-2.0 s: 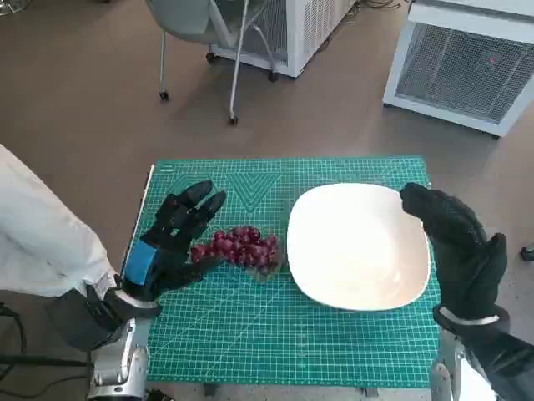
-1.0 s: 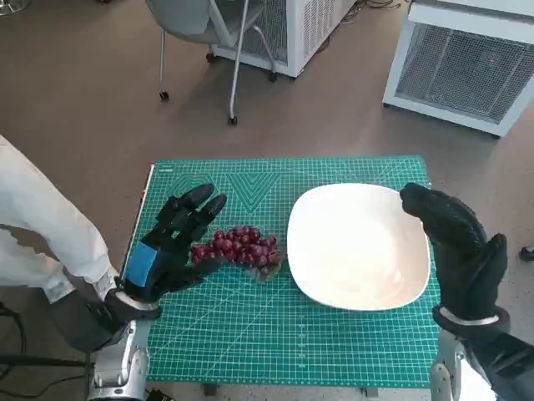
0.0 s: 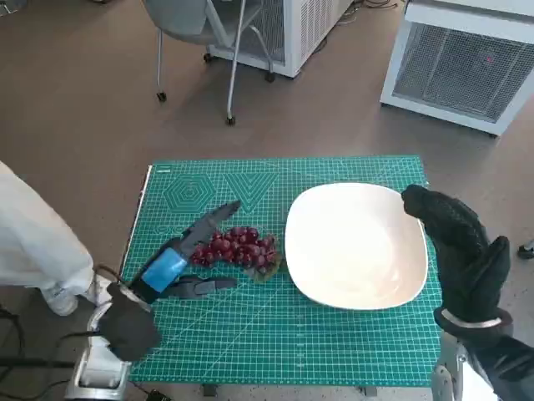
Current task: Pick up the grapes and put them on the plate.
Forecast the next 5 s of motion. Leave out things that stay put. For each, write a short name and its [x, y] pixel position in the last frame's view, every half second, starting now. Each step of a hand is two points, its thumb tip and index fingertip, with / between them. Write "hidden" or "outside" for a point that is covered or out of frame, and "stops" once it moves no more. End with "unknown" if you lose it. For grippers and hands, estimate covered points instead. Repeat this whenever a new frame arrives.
left black-gloved robot hand: [234, 283]/[239, 204] [239, 293]/[259, 219] [248, 286]/[265, 220] [255, 275]/[267, 217] [255, 267]/[264, 216] [253, 264]/[264, 218] [251, 261]/[264, 220] [249, 259]/[264, 223] [249, 259]/[266, 224] stops

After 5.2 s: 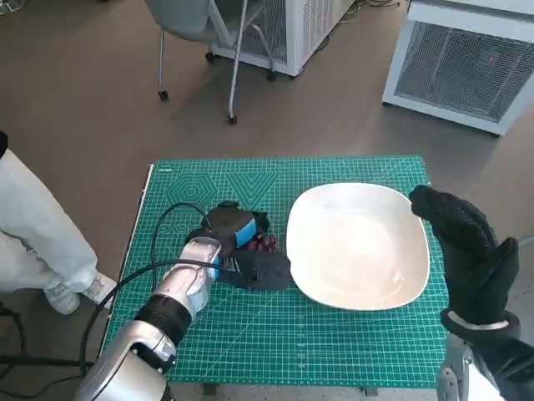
bunch of red grapes: [240, 248] [237, 236] [235, 223] [230, 212] [232, 216] [302, 222] [340, 225] [367, 226] [365, 226] [360, 244] [351, 270]
left black-gloved robot hand: [248, 256]/[266, 226] [244, 247]/[264, 212] [240, 237]/[261, 199] [235, 227]/[260, 185] [237, 232]/[263, 189] [305, 234]/[334, 195] [343, 237]/[373, 199] [370, 239]/[400, 203] [367, 238]/[396, 205] [367, 248]/[395, 216] [367, 244]/[392, 202]
right black-gloved robot hand: [511, 240]/[413, 199] [514, 238]/[415, 197] [516, 237]/[417, 194] [518, 236]/[419, 193] [519, 236]/[419, 193] [519, 236]/[418, 192] [526, 242]/[428, 197] [532, 251]/[441, 202] stops

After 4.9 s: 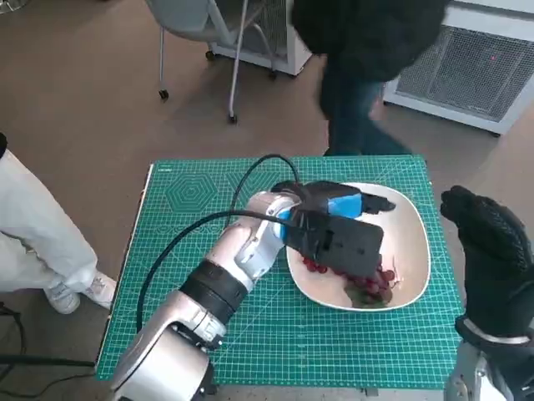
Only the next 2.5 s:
left black-gloved robot hand: [367, 246]/[392, 206] [362, 227]/[386, 172] [330, 205]/[347, 138] [276, 206]/[287, 145] [237, 236]/[247, 168] [225, 243]/[229, 172]
right black-gloved robot hand: [532, 252]/[444, 201] [532, 252]/[440, 201] [532, 252]/[437, 201] [531, 250]/[431, 199] [525, 248]/[424, 199] [521, 245]/[421, 199]

